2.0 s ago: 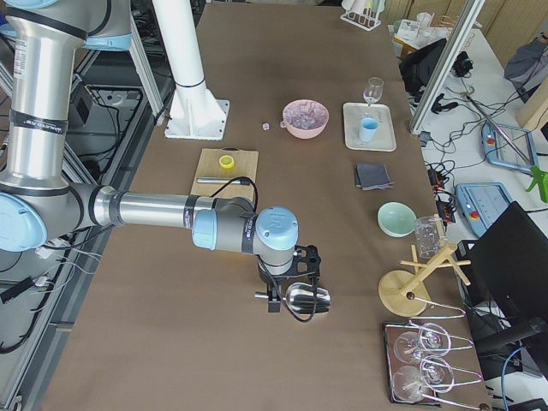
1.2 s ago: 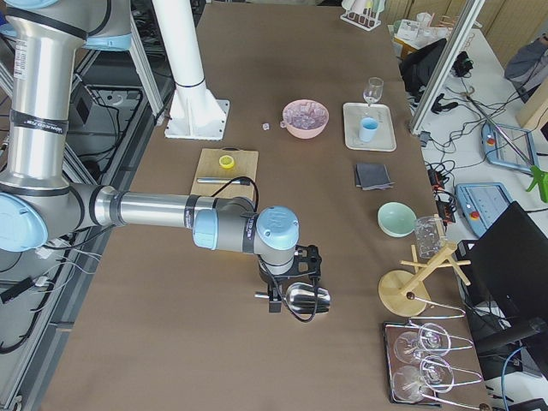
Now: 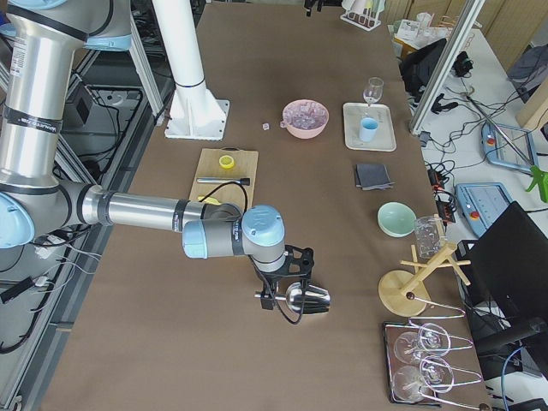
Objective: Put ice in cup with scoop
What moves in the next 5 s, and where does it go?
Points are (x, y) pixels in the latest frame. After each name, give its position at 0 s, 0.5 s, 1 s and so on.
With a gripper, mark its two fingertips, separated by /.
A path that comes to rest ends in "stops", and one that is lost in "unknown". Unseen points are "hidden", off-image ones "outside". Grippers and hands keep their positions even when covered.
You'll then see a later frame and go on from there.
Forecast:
metal scoop: (301, 298) (301, 298) (301, 298) (301, 298) (301, 298) (301, 300) (304, 292) (314, 267) (323, 242) (331, 208) (327, 179)
robot's left gripper: (318, 12)/(309, 16) (315, 28)/(302, 31) (306, 56)/(289, 54) (305, 77)/(287, 75) (308, 89)/(290, 88) (309, 95)/(291, 94) (313, 103)/(295, 103) (312, 106)/(294, 106) (308, 108)/(290, 108) stops
robot's right gripper: (277, 273)/(272, 303) (273, 284)/(266, 313) (272, 284)/(265, 312) (269, 283)/(263, 311) (266, 286)/(261, 311) (266, 293)/(263, 306) (266, 291)/(265, 297) (273, 263)/(273, 269) (290, 234)/(291, 240) (292, 206)/(293, 212) (288, 184)/(291, 189)

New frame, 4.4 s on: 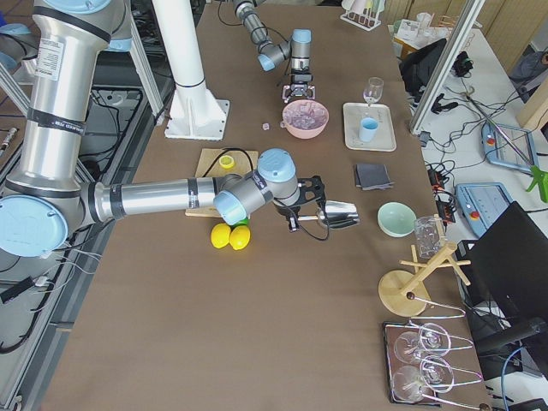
metal scoop: (332, 215) (328, 186) (323, 157) (318, 135) (313, 127) (308, 118) stops
robot's right gripper: (294, 212)/(295, 218) (288, 189)/(290, 195) (294, 164)/(298, 169) (296, 143)/(301, 146) (296, 131)/(301, 133) (297, 124)/(302, 125) (296, 121)/(302, 122) (295, 122)/(300, 122) (298, 124)/(303, 124) (300, 130)/(305, 130) (298, 138)/(303, 137)

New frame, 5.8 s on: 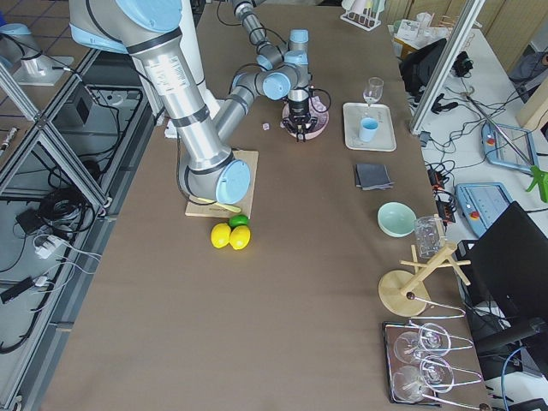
metal scoop: (305, 121) (305, 120) (306, 120) (308, 118) (309, 117) (312, 115) (325, 116) (342, 117) (359, 118) (364, 121) (366, 125)
robot's left gripper: (306, 110)/(288, 110) (306, 110)/(288, 110) (306, 110)/(288, 110) (306, 110)/(288, 110) (306, 109)/(288, 110) (307, 109)/(289, 109) (307, 108)/(289, 109) (306, 101)/(288, 101) (303, 90)/(285, 90) (306, 78)/(288, 79) (315, 67)/(298, 69)
robot's right gripper: (298, 141)/(303, 141) (298, 142)/(302, 142) (298, 142)/(303, 142) (296, 142)/(301, 143) (294, 140)/(298, 142) (294, 137)/(299, 138) (305, 133)/(309, 135) (324, 135)/(328, 138) (338, 137)/(342, 140) (344, 136)/(348, 138) (347, 135)/(352, 137)

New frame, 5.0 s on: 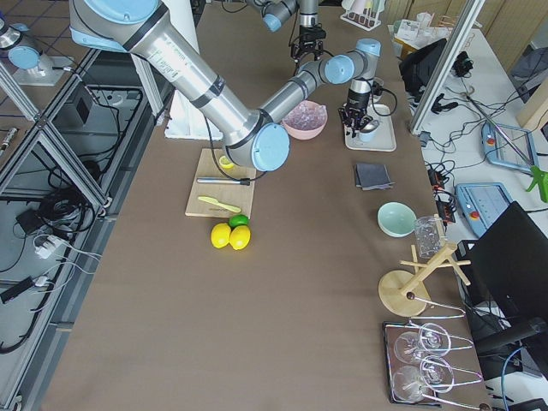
metal scoop: (366, 125) (366, 124) (365, 123) (365, 122) (355, 132) (343, 162) (330, 212) (318, 259) (309, 285) (307, 283) (305, 280)
robot's left gripper: (315, 66)/(298, 68) (317, 54)/(303, 56) (325, 25)/(315, 30) outside/(316, 0) outside stops
robot's right gripper: (348, 135)/(352, 137) (348, 134)/(352, 135) (348, 132)/(352, 133) (350, 129)/(355, 131) (343, 136)/(348, 137) (320, 163)/(324, 166) (293, 208)/(295, 213) (277, 262)/(278, 268) (272, 282)/(271, 288) (270, 277)/(269, 283) (270, 272)/(270, 282)

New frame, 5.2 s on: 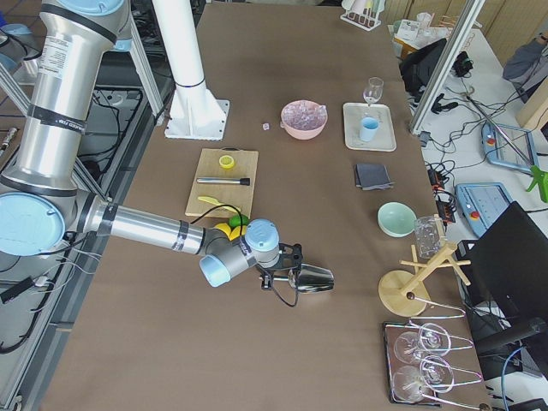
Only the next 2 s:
robot's right gripper: (271, 267)/(269, 283) (271, 249)/(271, 274) (274, 248)/(275, 277) (272, 256)/(273, 286) (271, 260)/(272, 291)

